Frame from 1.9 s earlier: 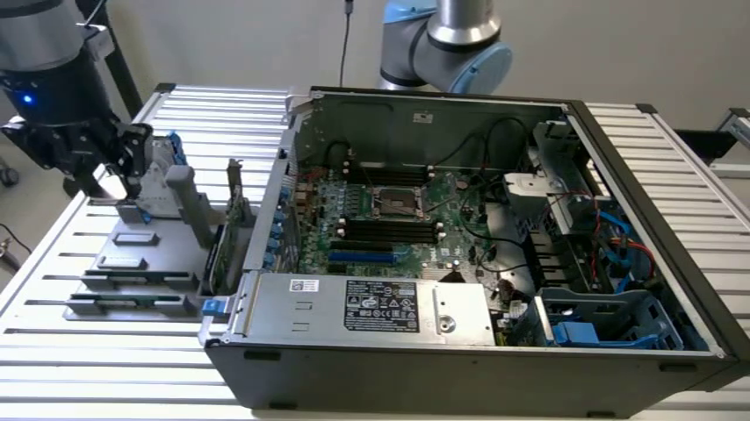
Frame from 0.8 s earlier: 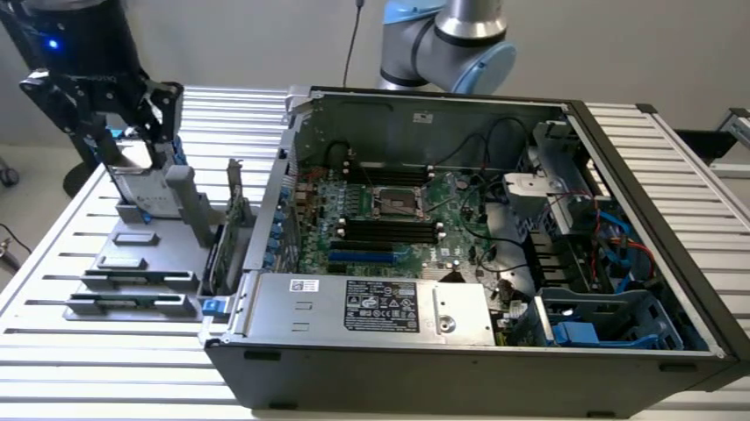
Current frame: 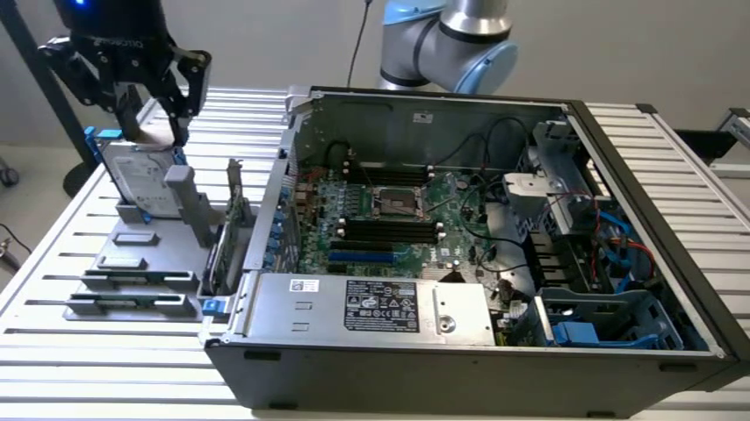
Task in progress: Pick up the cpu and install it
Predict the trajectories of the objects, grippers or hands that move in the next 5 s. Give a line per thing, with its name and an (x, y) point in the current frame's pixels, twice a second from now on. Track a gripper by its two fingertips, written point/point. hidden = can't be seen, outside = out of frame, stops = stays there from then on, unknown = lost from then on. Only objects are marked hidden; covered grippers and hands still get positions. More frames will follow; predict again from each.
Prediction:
silver square CPU: (154, 138) (172, 128) (191, 121) (213, 120) (235, 120) (258, 121) (281, 122) (305, 123) (327, 124) (346, 126) (364, 129)
gripper: (179, 143)/(137, 139) (195, 130)/(151, 126) (214, 125)/(170, 121) (236, 124)/(192, 120) (258, 125)/(214, 121) (280, 125)/(237, 121) (303, 127)/(260, 123) (325, 129)/(284, 125) (345, 130)/(306, 126) (365, 131)/(327, 128) (381, 135)/(345, 131)

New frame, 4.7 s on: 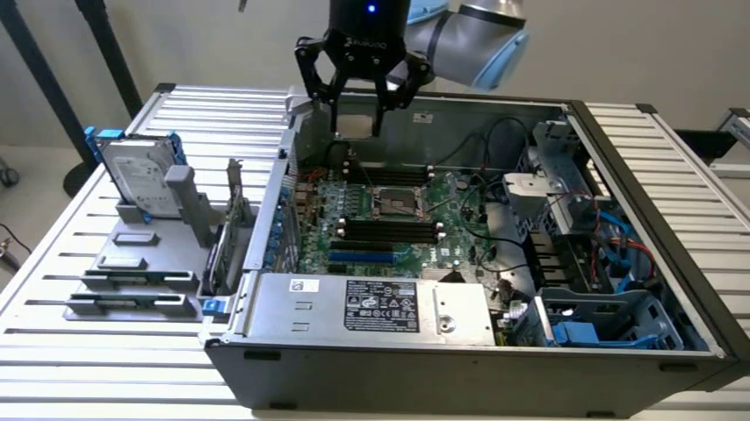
silver square CPU: (354, 126) (370, 131) (384, 136) (395, 139) (402, 140) stops
gripper: (371, 132)/(334, 129) (388, 137)/(352, 133) (403, 141)/(368, 137) (414, 144)/(380, 141) (419, 146)/(386, 143) stops

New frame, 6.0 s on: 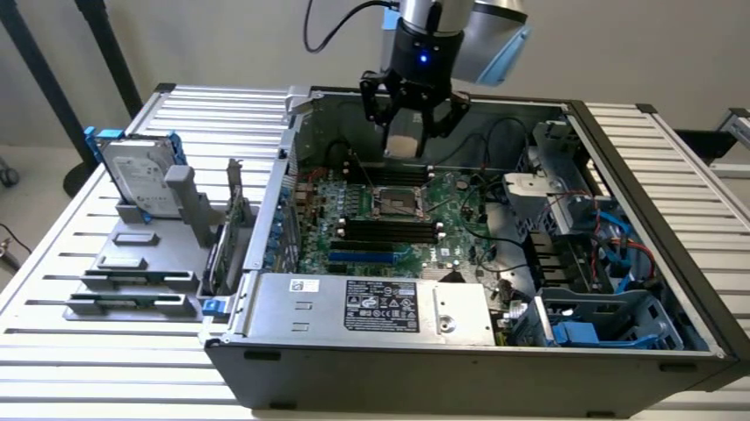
silver square CPU: (401, 147) (401, 150) (400, 153) (400, 155) (400, 157) (400, 159) (400, 161) (400, 162) stops
gripper: (416, 154)/(385, 147) (416, 157)/(386, 148) (415, 161)/(386, 150) (415, 164)/(387, 152) (415, 166)/(388, 153) (414, 168)/(389, 154) (414, 170)/(391, 154) (413, 172)/(392, 155) stops

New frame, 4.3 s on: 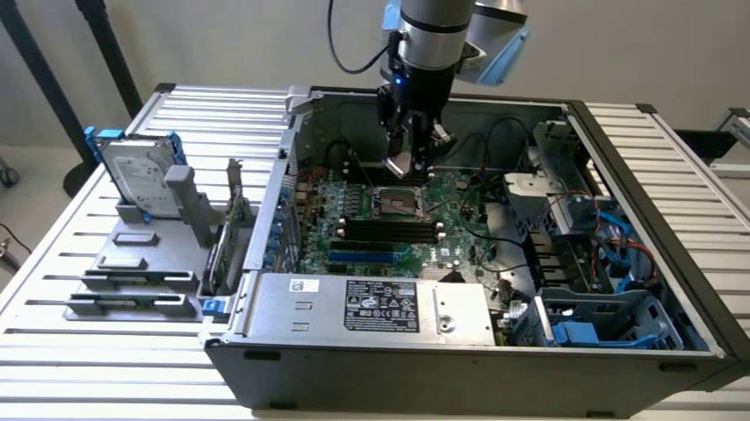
silver square CPU: (401, 164) (402, 165) (403, 168) (404, 169) (404, 171) (405, 172) (405, 174) (403, 176) (399, 180) (398, 185) (397, 190)
gripper: (413, 175)/(395, 157) (412, 177)/(396, 158) (411, 179)/(398, 159) (411, 182)/(400, 161) (410, 184)/(402, 163) (409, 187)/(403, 166) (408, 189)/(405, 167) (406, 191)/(403, 170) (400, 194)/(398, 172) (398, 197)/(396, 176) (397, 203)/(396, 181)

